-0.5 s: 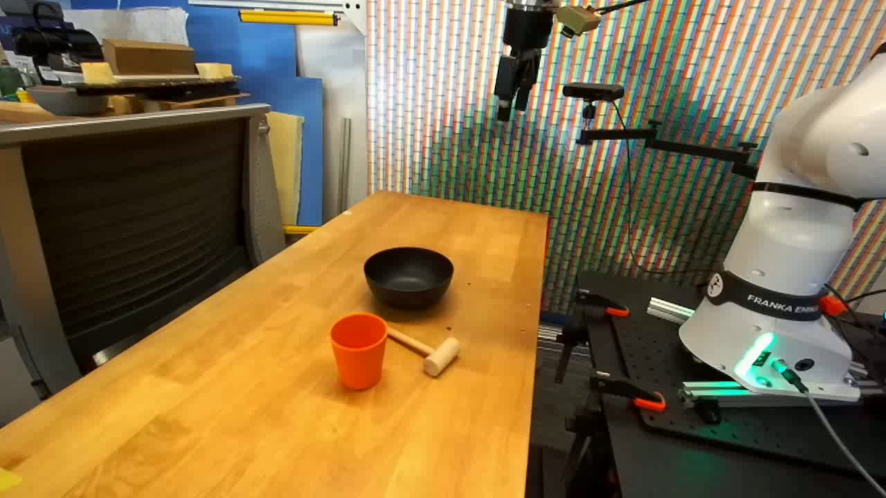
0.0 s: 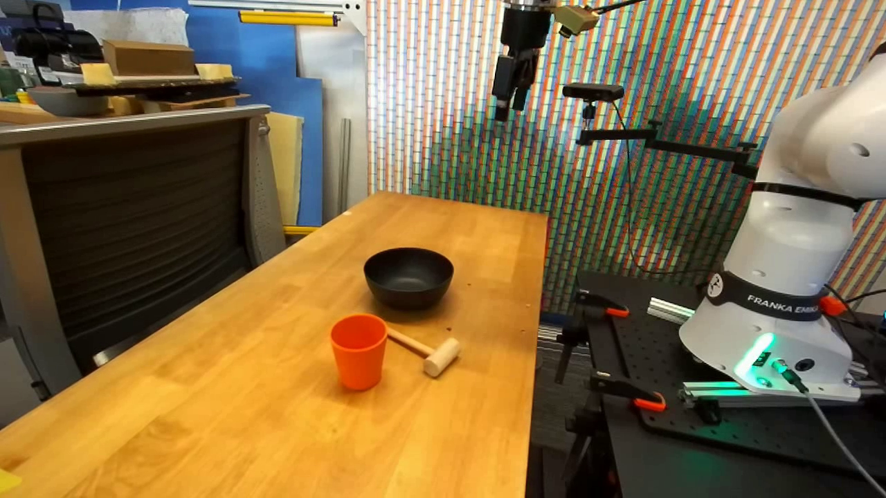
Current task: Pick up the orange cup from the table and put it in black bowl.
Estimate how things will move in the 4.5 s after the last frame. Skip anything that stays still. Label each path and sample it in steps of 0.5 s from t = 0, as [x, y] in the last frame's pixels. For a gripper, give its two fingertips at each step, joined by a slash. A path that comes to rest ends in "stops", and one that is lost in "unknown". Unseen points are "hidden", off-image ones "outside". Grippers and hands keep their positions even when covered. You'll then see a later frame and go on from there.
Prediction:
orange cup: [359, 351] [359, 351] [359, 351] [361, 350] [363, 349] [366, 345] [375, 295] [385, 245] [396, 244] [407, 267]
gripper: [517, 110]/[501, 121] [457, 170]/[441, 184] [386, 240]/[368, 264] [383, 290]/[366, 320] [384, 324]/[376, 343] [377, 332]/[376, 334] [356, 245]/[354, 247] [393, 205]/[391, 206] [411, 254]/[409, 255] [414, 254]/[405, 261]

